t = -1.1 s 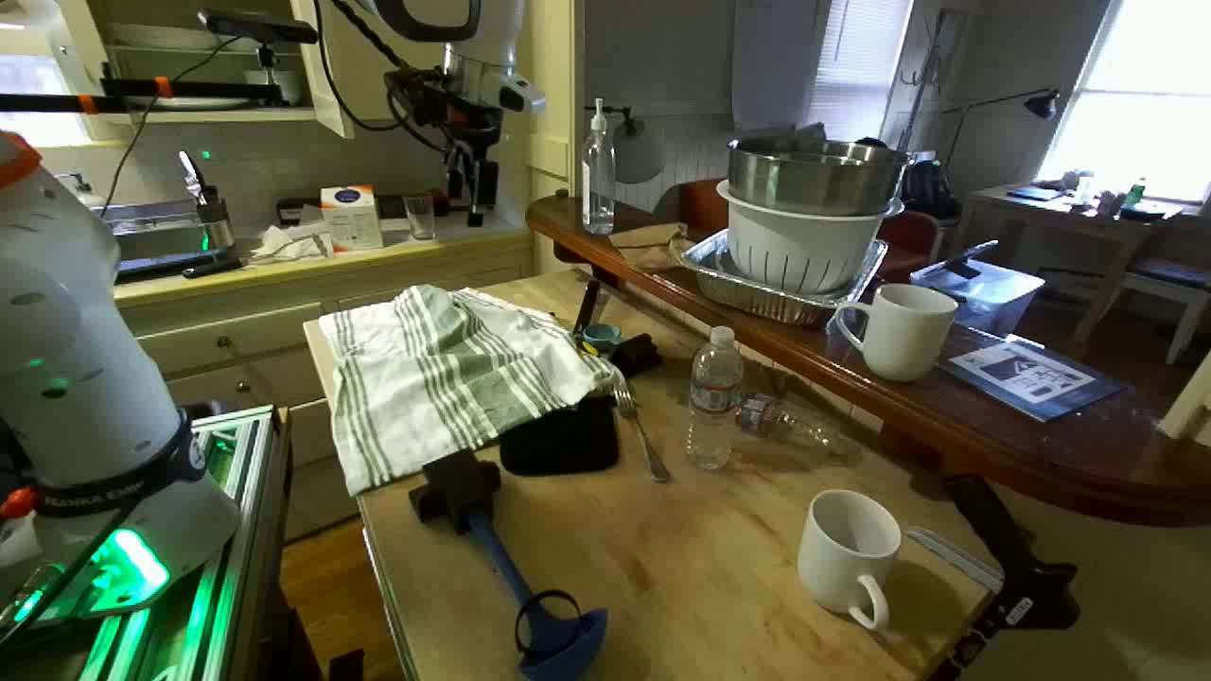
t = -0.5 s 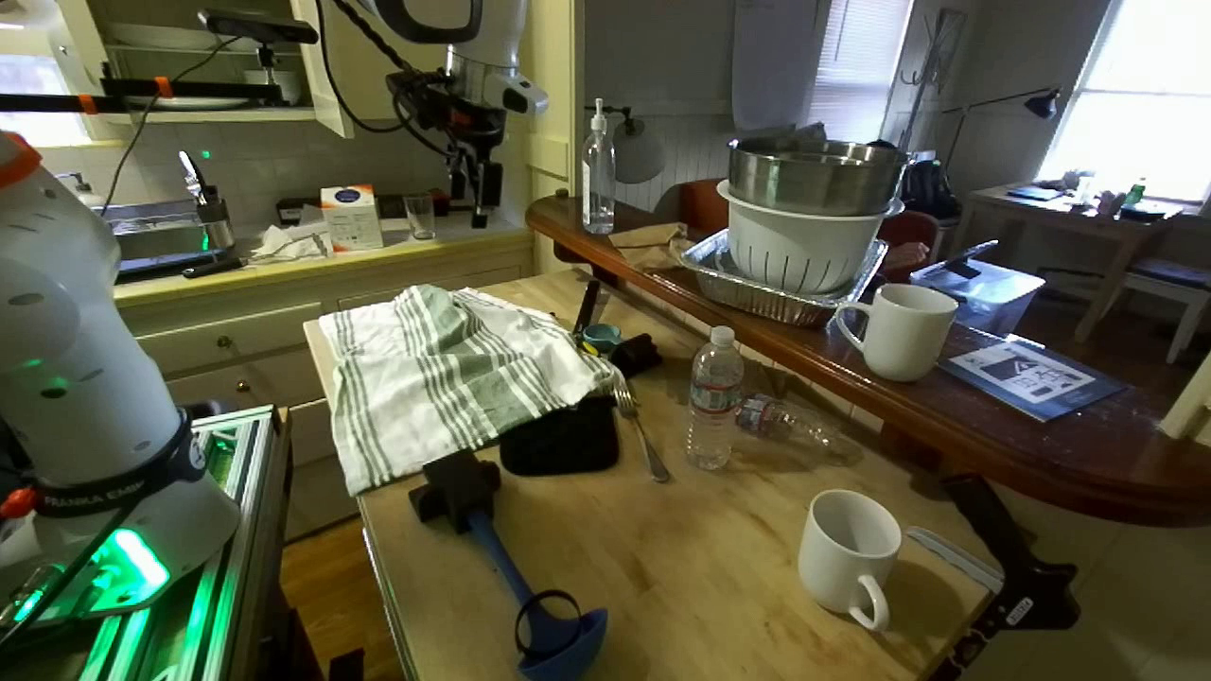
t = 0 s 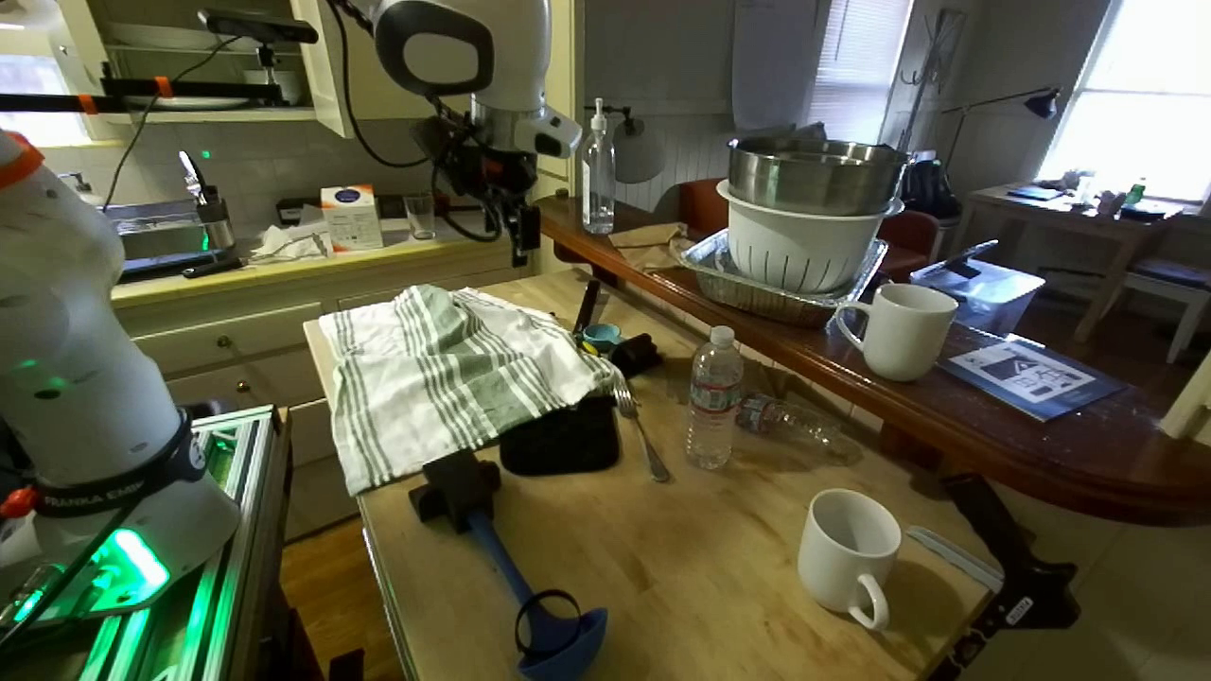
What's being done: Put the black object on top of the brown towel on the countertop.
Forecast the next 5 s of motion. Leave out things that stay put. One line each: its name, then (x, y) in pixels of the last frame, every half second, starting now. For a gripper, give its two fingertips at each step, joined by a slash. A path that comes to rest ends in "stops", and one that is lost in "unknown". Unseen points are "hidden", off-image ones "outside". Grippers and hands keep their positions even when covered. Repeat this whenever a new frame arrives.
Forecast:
black pouch: (560, 437) (560, 437) (560, 437) (560, 437) (560, 437) (560, 437) (561, 435) (562, 425) (558, 402) (558, 348) (555, 285)
gripper: (519, 268)/(493, 236) (544, 347)/(516, 307) (544, 379)/(519, 335) (559, 397)/(537, 351) (576, 444)/(556, 394) (576, 478)/(556, 427) (576, 472)/(564, 443) (573, 449)/(569, 440) (582, 427)/(579, 420) (562, 344)/(560, 337) (556, 281)/(554, 274)

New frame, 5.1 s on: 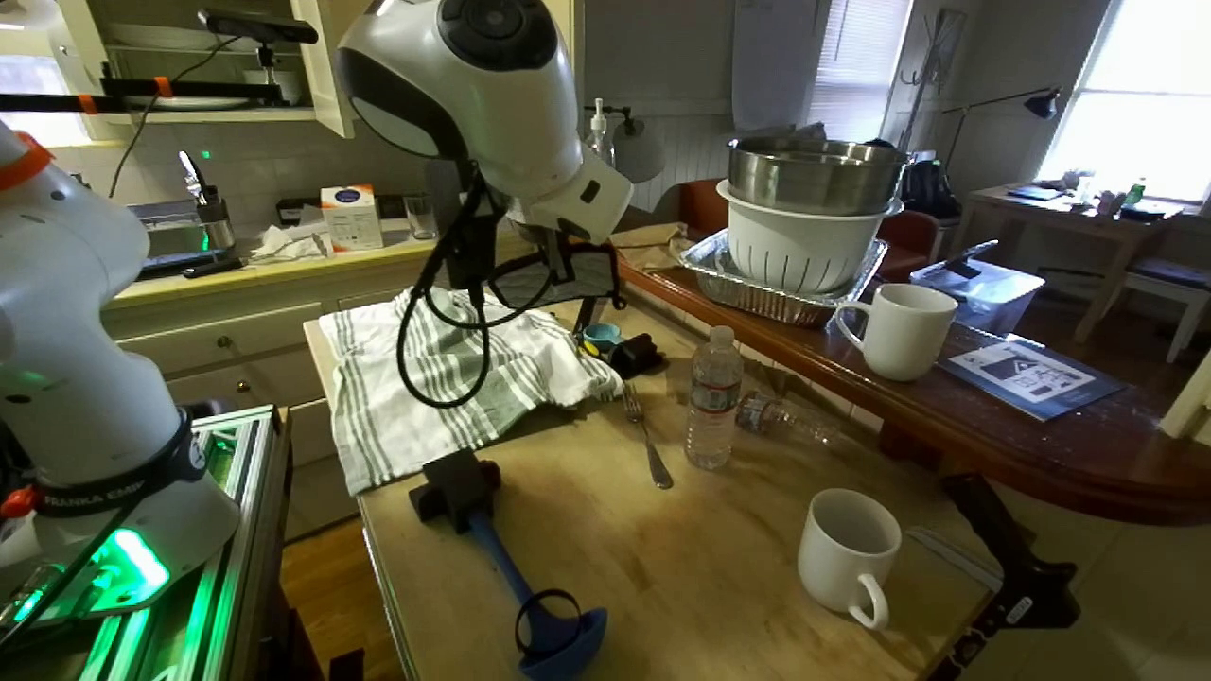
black pouch: (554, 276) (557, 191) (582, 173) (617, 189) (636, 208) (640, 230) (643, 245) stops
gripper: (557, 272)/(554, 265) (560, 178)/(557, 170) (581, 147)/(580, 140) (620, 172)/(620, 165) (642, 198)/(642, 191) (646, 233)/(646, 228) (626, 252)/(628, 228) (619, 238)/(616, 199) (634, 234)/(626, 198) (646, 228)/(634, 192) (628, 286)/(616, 255)

